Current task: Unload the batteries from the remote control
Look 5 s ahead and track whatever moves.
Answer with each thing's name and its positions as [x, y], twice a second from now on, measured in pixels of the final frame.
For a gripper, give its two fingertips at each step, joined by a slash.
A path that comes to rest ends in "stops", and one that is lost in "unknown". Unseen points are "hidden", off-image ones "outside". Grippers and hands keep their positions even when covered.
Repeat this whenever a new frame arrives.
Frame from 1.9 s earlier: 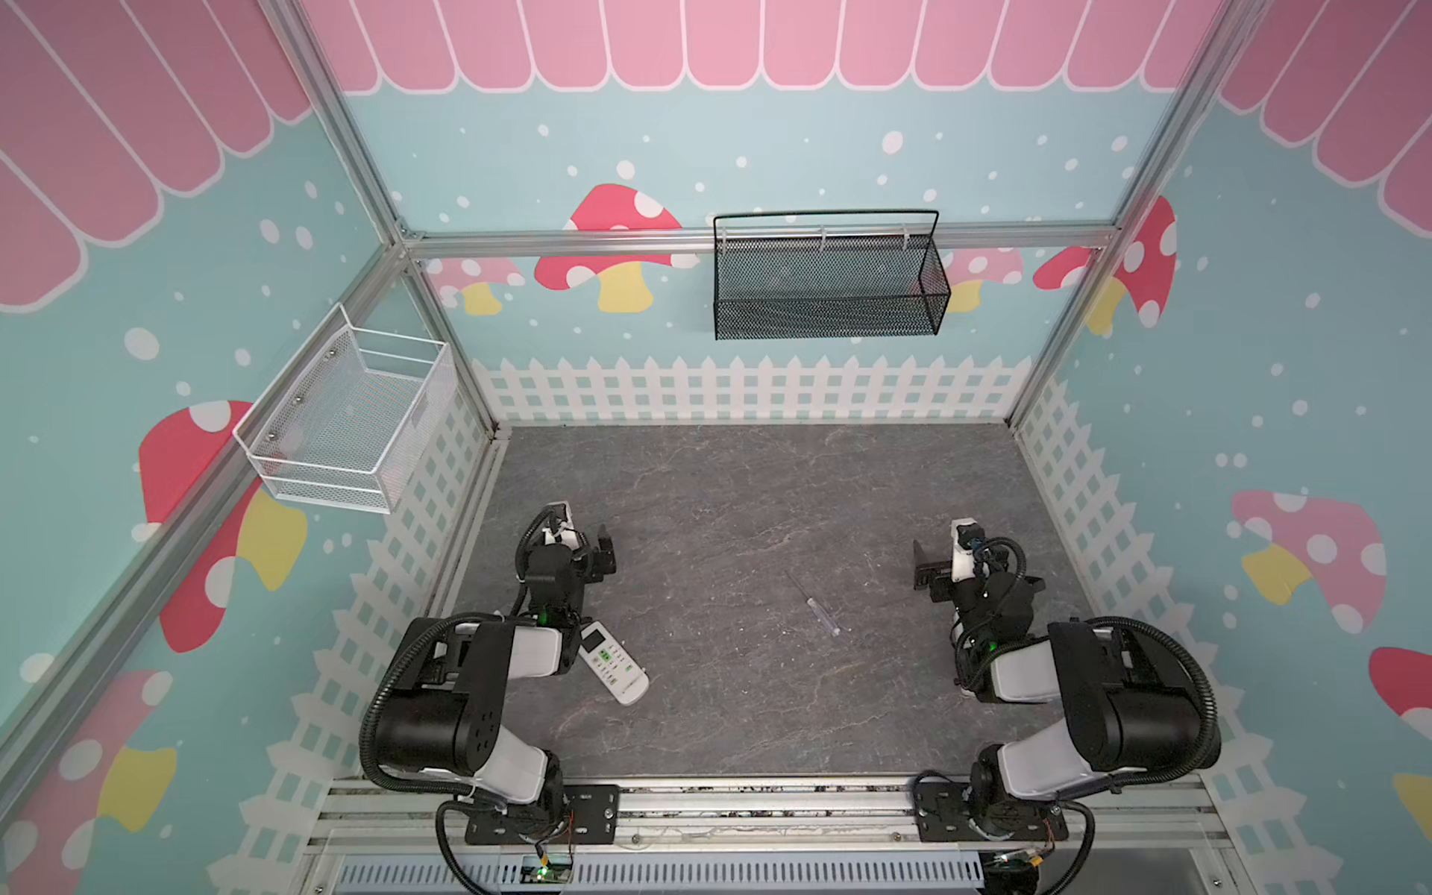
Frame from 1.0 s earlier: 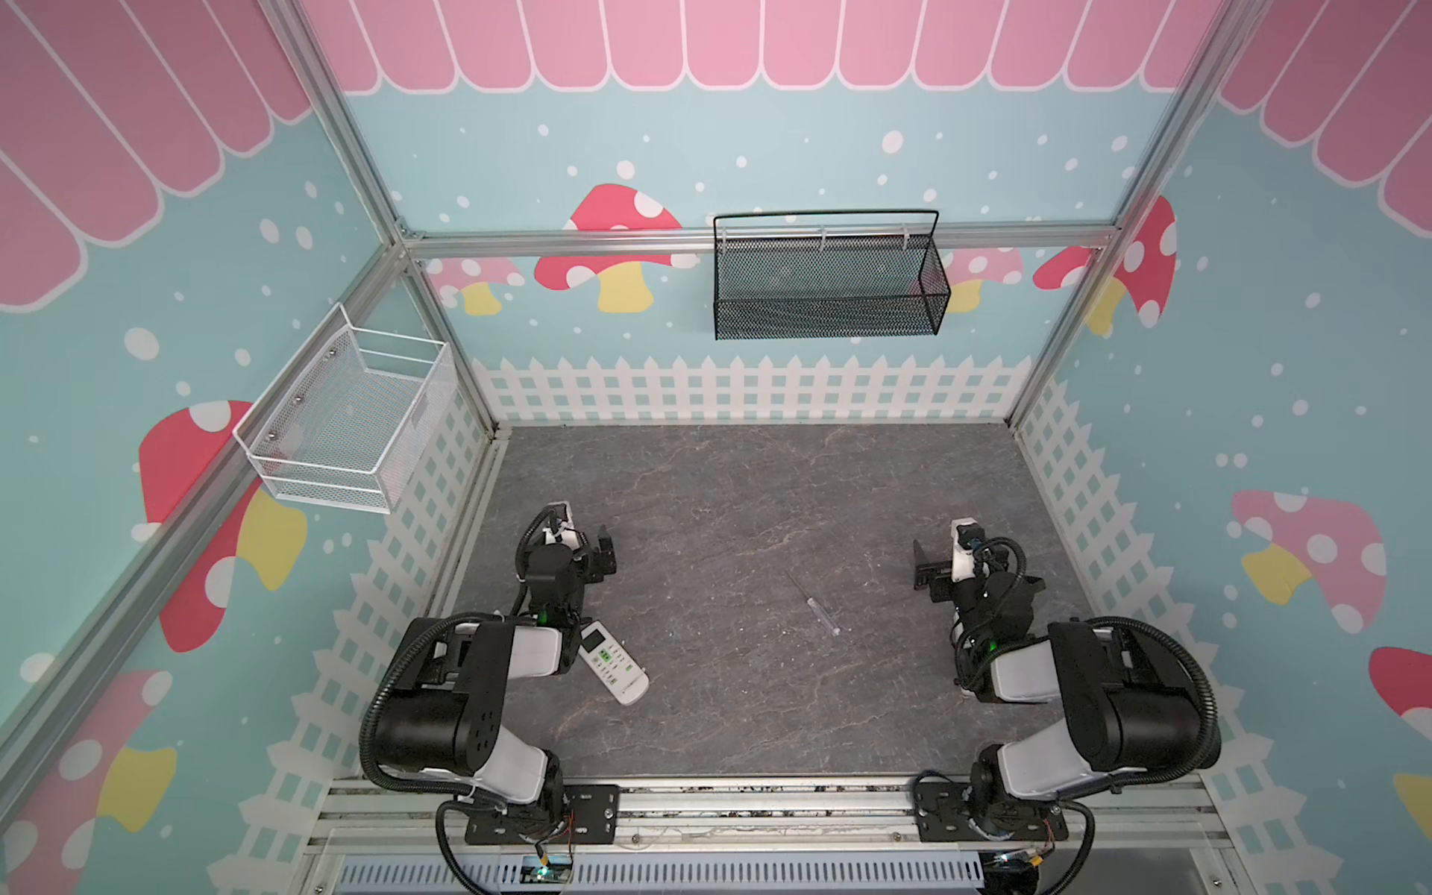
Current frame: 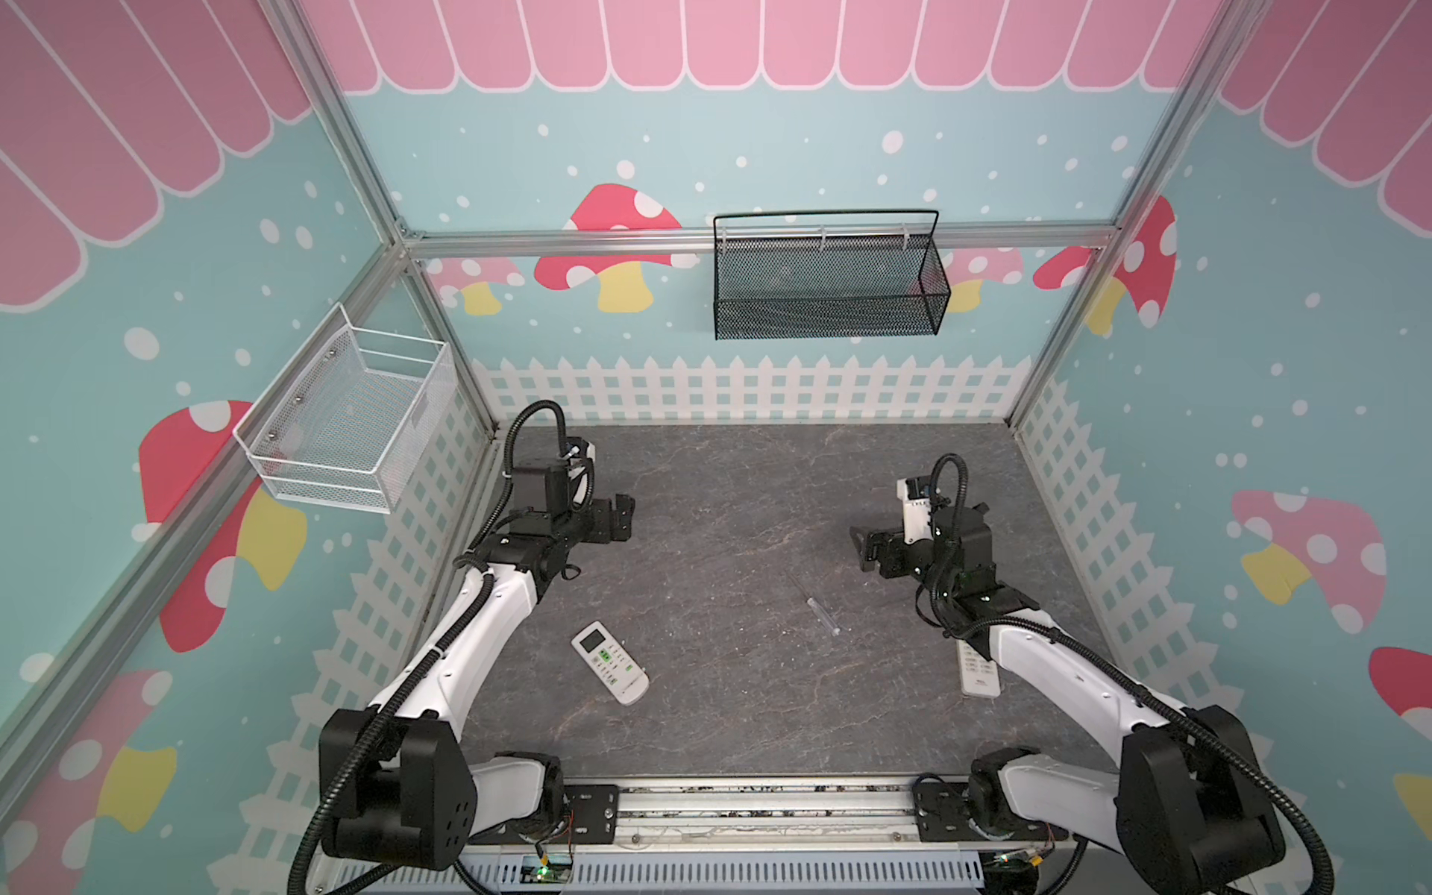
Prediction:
white remote control: [611, 662] [611, 662] [611, 662] [611, 662] [611, 662] [613, 650] [661, 595] [712, 537] [745, 522] [758, 522] [748, 531]
left gripper: [631, 499]/[626, 515] [567, 494]/[570, 513] [544, 497]/[550, 517] [533, 497]/[542, 519] [528, 497]/[535, 519] [532, 499]/[539, 519] [579, 476]/[573, 492] [629, 452]/[609, 463] [682, 454]/[668, 510] [718, 476]/[699, 538] [734, 496]/[709, 544]
right gripper: [852, 528]/[861, 548] [731, 567]/[747, 592] [644, 628]/[635, 652] [628, 661]/[600, 687] [631, 663]/[606, 687] [635, 650]/[617, 670] [686, 598]/[669, 619] [741, 544]/[725, 566] [777, 530]/[760, 552] [791, 528]/[774, 551] [779, 534]/[764, 557]

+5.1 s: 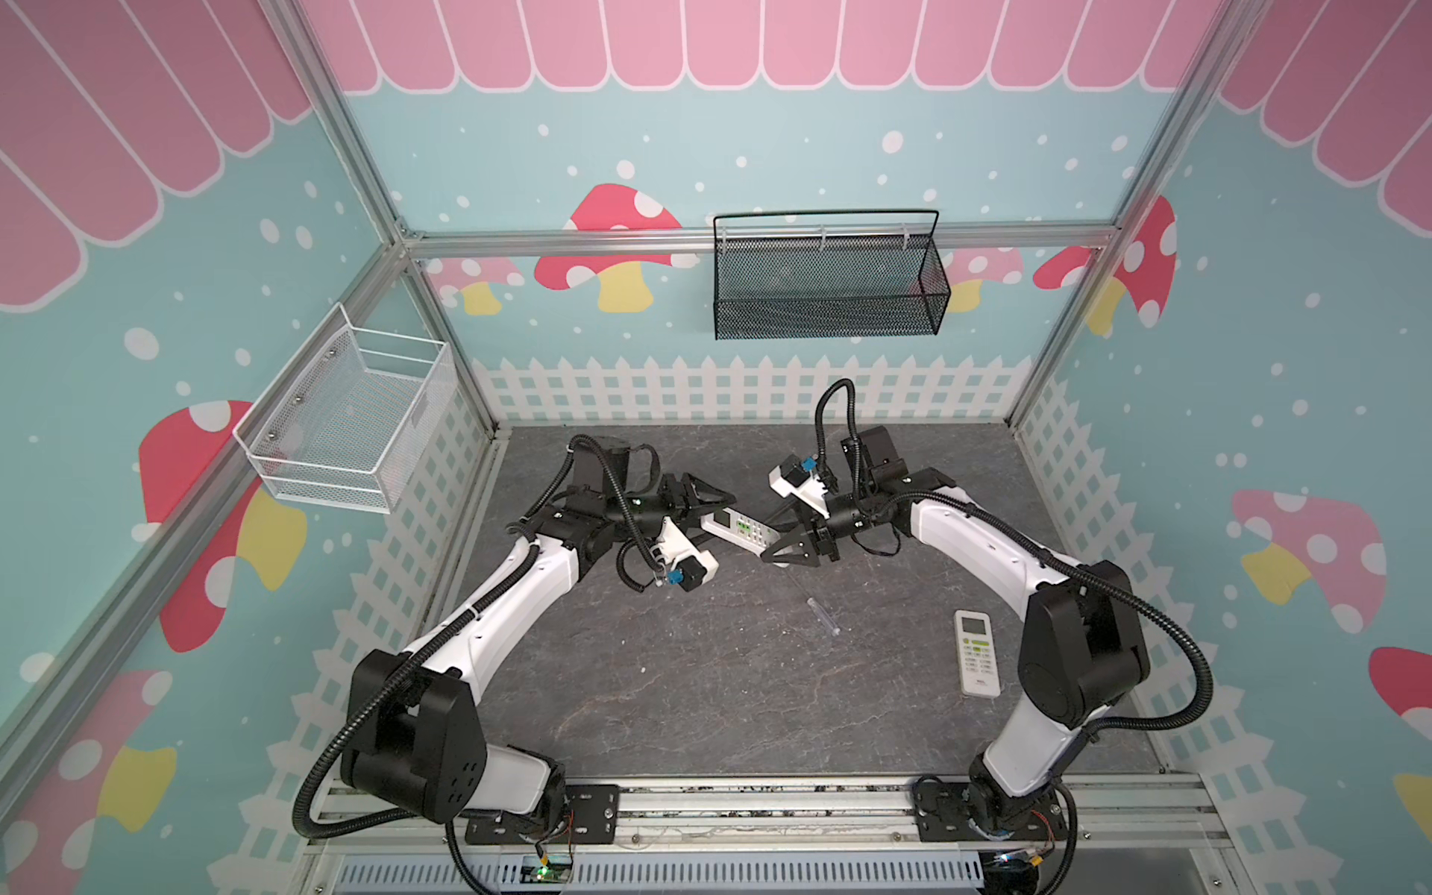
white remote control: [745, 533] [741, 535] [736, 524] [709, 504] [706, 551] stops
left gripper: [736, 497]/[712, 544] [727, 519]/[714, 539] [716, 512]/[705, 530] [690, 503]/[687, 519] [691, 547]/[700, 562] [692, 553]/[701, 565] stops
right gripper: [776, 535]/[761, 557] [774, 533]/[759, 559] [821, 517]/[808, 537] [829, 507]/[840, 527] [802, 516]/[810, 537] [775, 532]/[769, 546] [755, 532]/[747, 547] [748, 536]/[742, 547] [751, 538]/[745, 547] [753, 542]/[746, 552] [750, 548]/[743, 560]

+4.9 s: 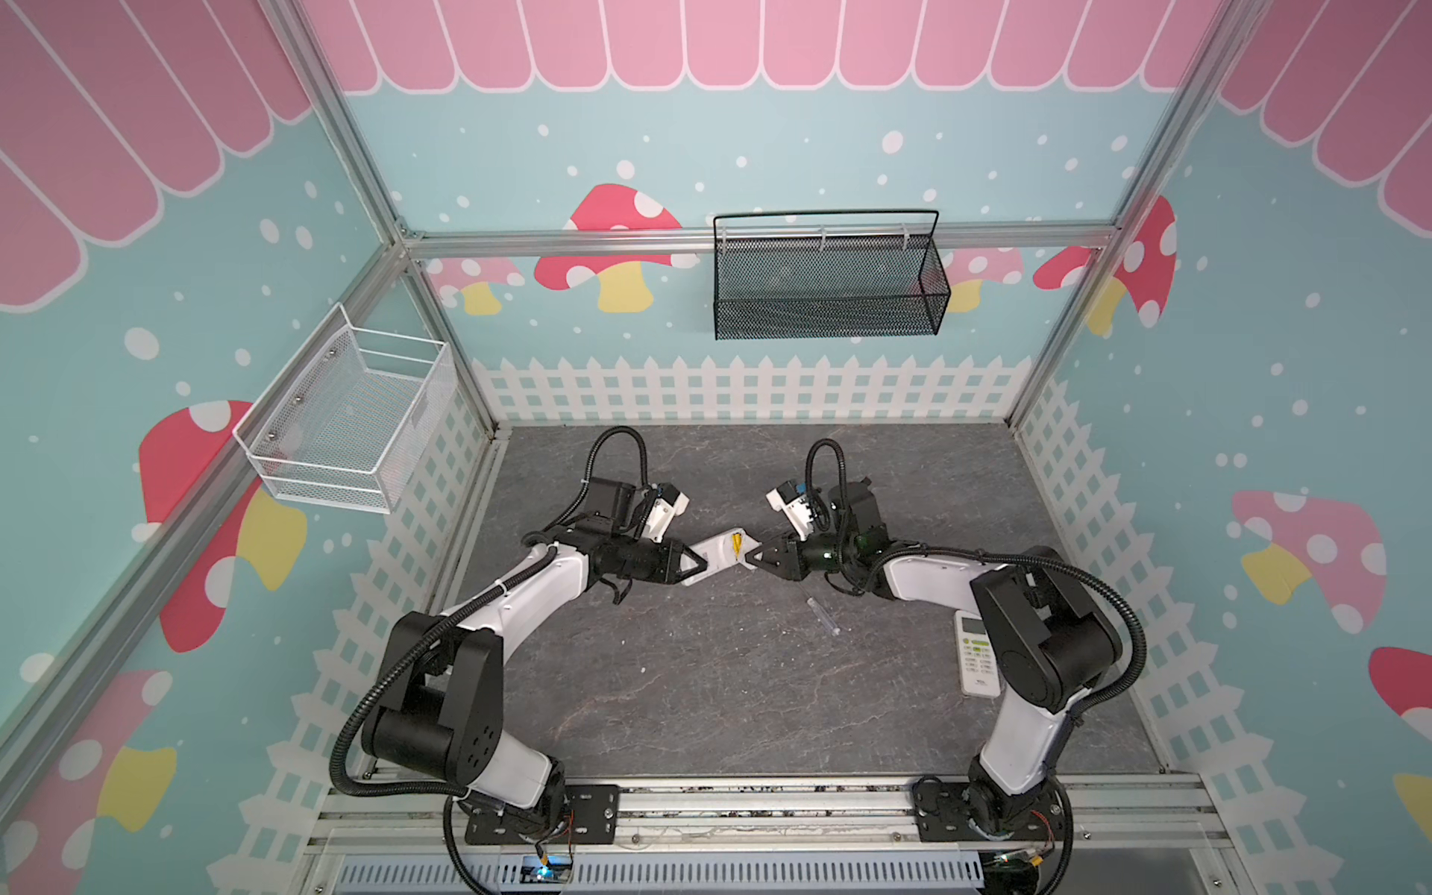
small white battery cover: [752, 548] [728, 592] stops
clear-handled screwdriver: [817, 609] [817, 609] [817, 609] [817, 609] [817, 609] [820, 603] [821, 597] [821, 596] [821, 593] [817, 589] [803, 536]
left gripper: [700, 557]/[707, 568] [700, 557]/[707, 568] [703, 554]/[711, 567] [714, 542]/[724, 560] [716, 541]/[727, 559] [710, 539]/[720, 558] [705, 537]/[714, 558] [705, 546]/[715, 569] [705, 545]/[709, 573] [705, 542]/[707, 567] [705, 478]/[707, 491]
right gripper: [750, 548]/[743, 559] [752, 550]/[745, 561] [773, 561]/[767, 572] [809, 592]/[798, 605] [826, 611]/[817, 622] [830, 609]/[821, 618] [832, 606]/[823, 613] [832, 605]/[823, 611] [832, 602]/[823, 609] [828, 598]/[820, 607] [822, 551]/[815, 560]

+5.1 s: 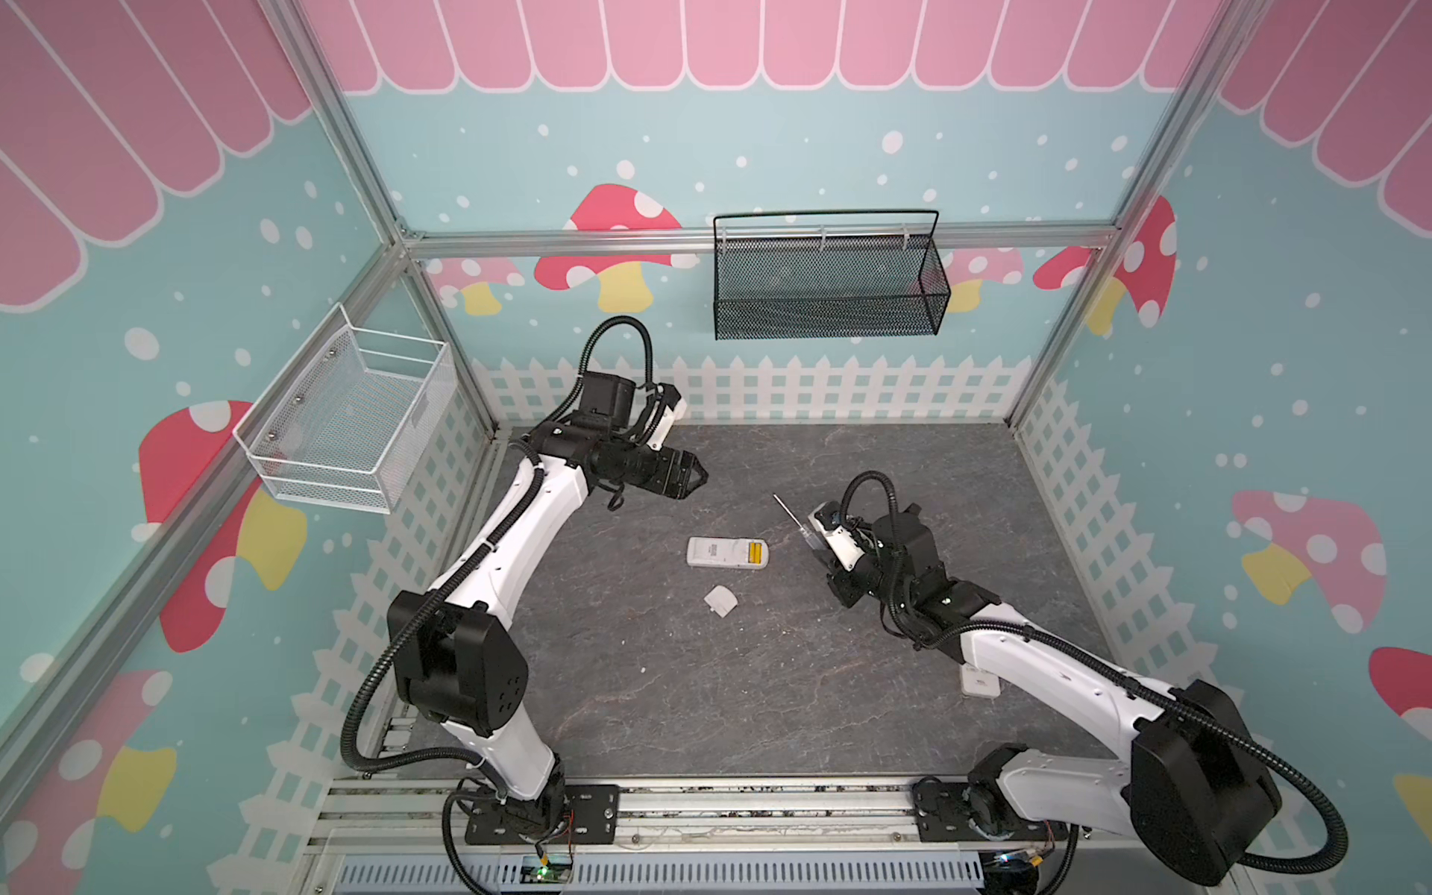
clear-handled screwdriver: [801, 528] [781, 528] [783, 544] [782, 543] [759, 527] [732, 511] [718, 499] [722, 489] [739, 491] stops
left gripper: [705, 468]/[707, 479] [727, 497]/[734, 515] [756, 512]/[759, 524] [749, 518]/[751, 527] [736, 505]/[736, 514] [708, 492]/[708, 500] [690, 486]/[690, 493] [692, 479]/[692, 488] [706, 480]/[706, 487] stops
right gripper: [821, 544]/[814, 553] [808, 537]/[801, 546] [808, 548]/[801, 559] [808, 548]/[801, 559] [806, 539]/[798, 557] [815, 530]/[819, 553] [786, 508]/[797, 531] [775, 491]/[763, 507] [755, 480]/[748, 499] [738, 486]/[741, 499] [732, 492]/[734, 499]

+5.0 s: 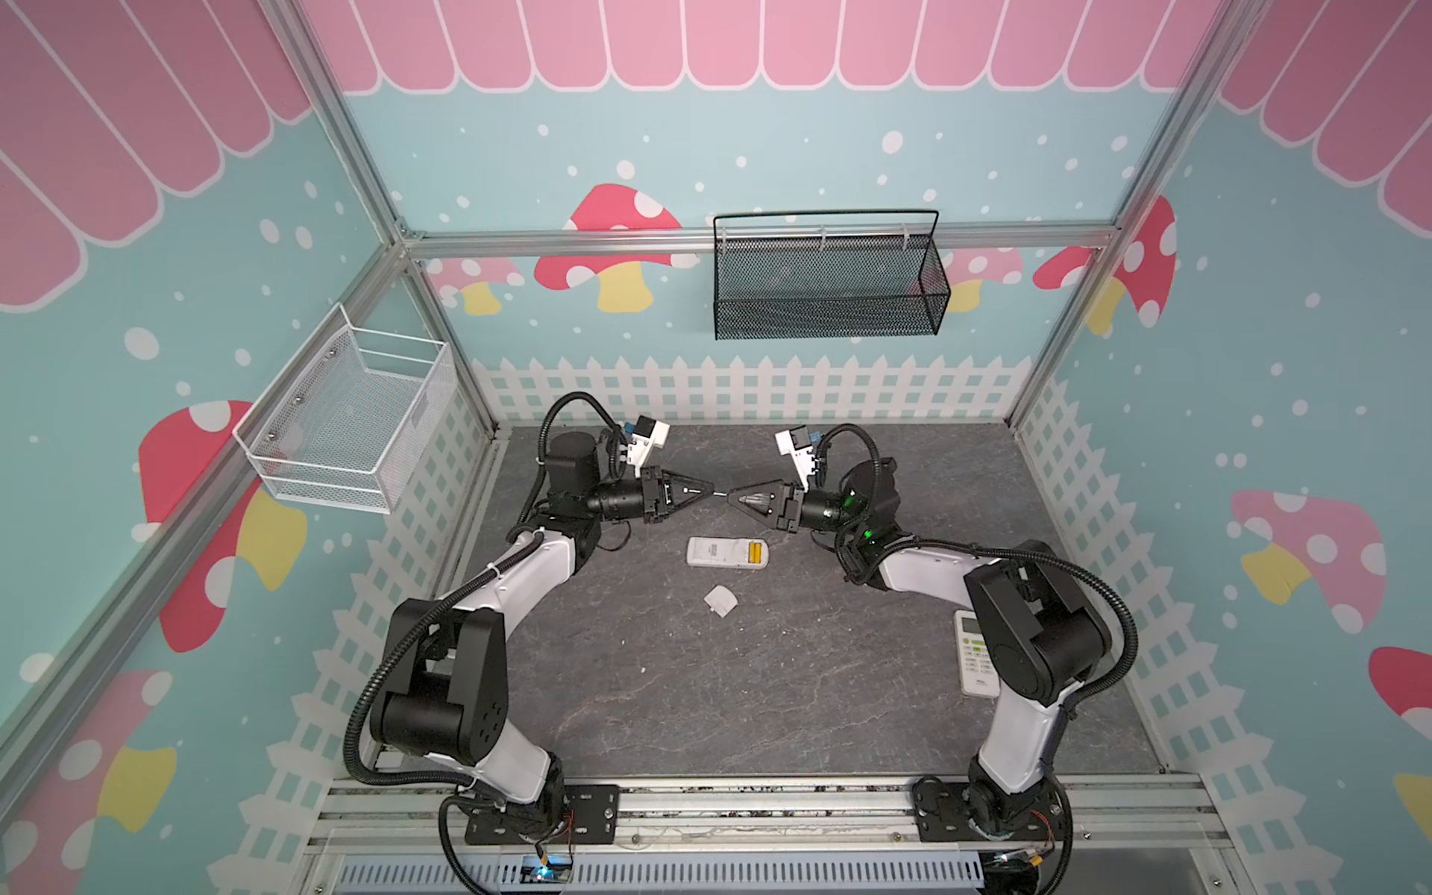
white remote control: [727, 553] [727, 553] [727, 553] [727, 553] [727, 553] [727, 553] [727, 553] [725, 555] [723, 539] [717, 610] [712, 667]
clear-handled screwdriver: [745, 494] [750, 506] [812, 508] [861, 537] [879, 565] [882, 568] [882, 568] [882, 568] [882, 568] [849, 607] [814, 653]
left gripper: [714, 483]/[714, 494] [714, 481]/[714, 492] [707, 470]/[707, 479] [716, 533]/[720, 548] [722, 536]/[724, 572] [728, 535]/[730, 573] [732, 539]/[734, 568] [729, 541]/[732, 571] [727, 526]/[729, 555] [722, 595]/[724, 626] [718, 651]/[720, 682]
right gripper: [732, 492]/[734, 499] [752, 501]/[754, 510] [812, 503]/[814, 512] [859, 533]/[852, 544] [875, 558]/[868, 569] [877, 562]/[870, 573] [877, 562]/[870, 573] [877, 562]/[870, 573] [877, 562]/[870, 573] [847, 603]/[843, 613] [814, 651]/[812, 660]

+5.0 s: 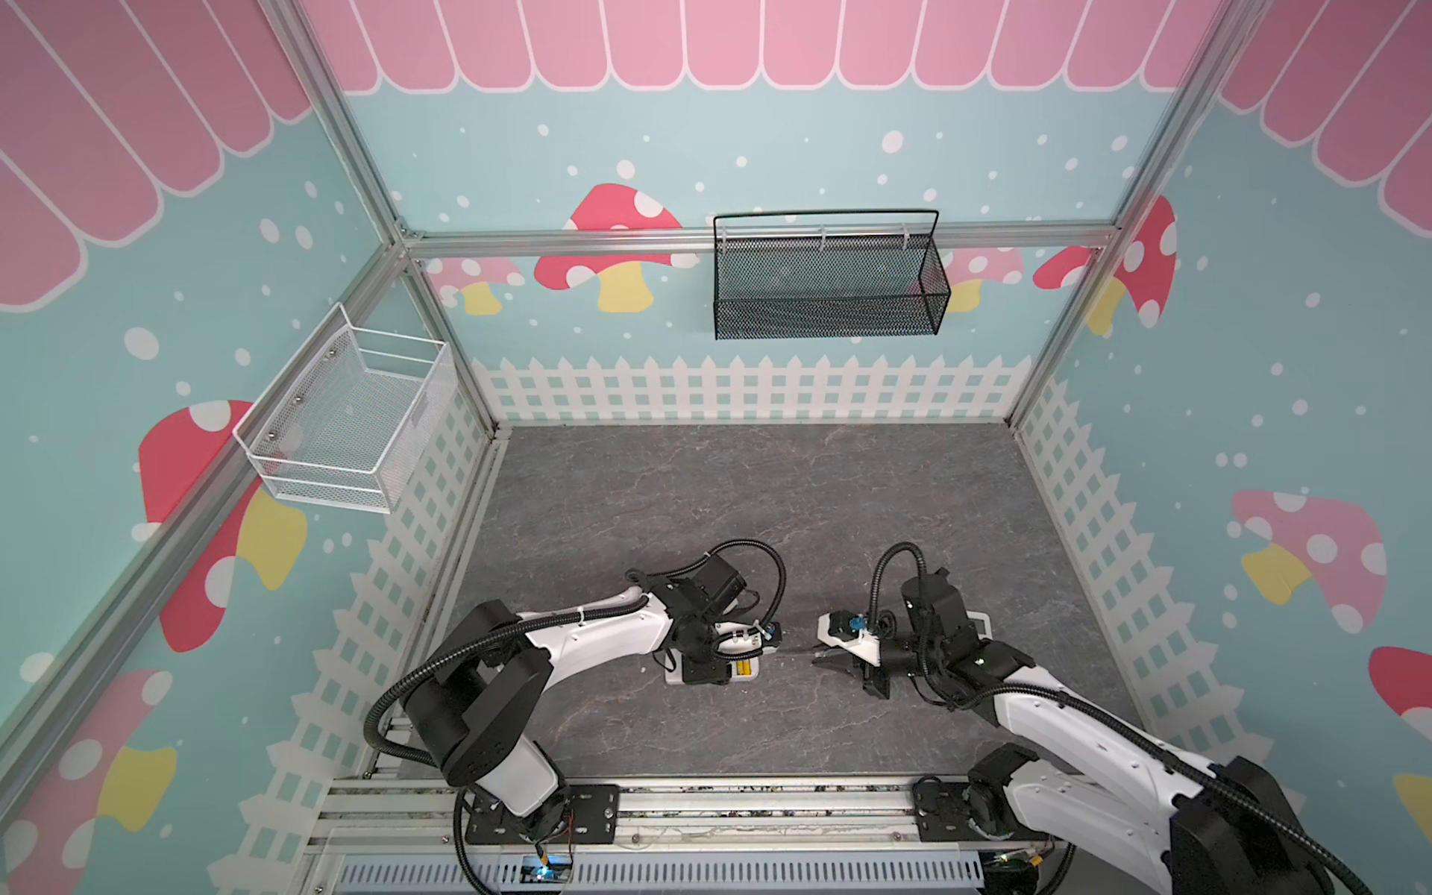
clear-handled screwdriver: [814, 653] [799, 658] [783, 656] [781, 658] [781, 658] [781, 658] [782, 661] [786, 670] [788, 676] hidden hidden
right gripper: [814, 651]/[812, 660] [797, 656]/[794, 665] [781, 653]/[779, 662] [779, 658]/[776, 667] [779, 658]/[776, 667] [779, 658]/[776, 668] [780, 661]/[779, 672] [785, 667]/[784, 678] [789, 674]/[789, 685] [792, 673]/[792, 685] [792, 657]/[792, 668]

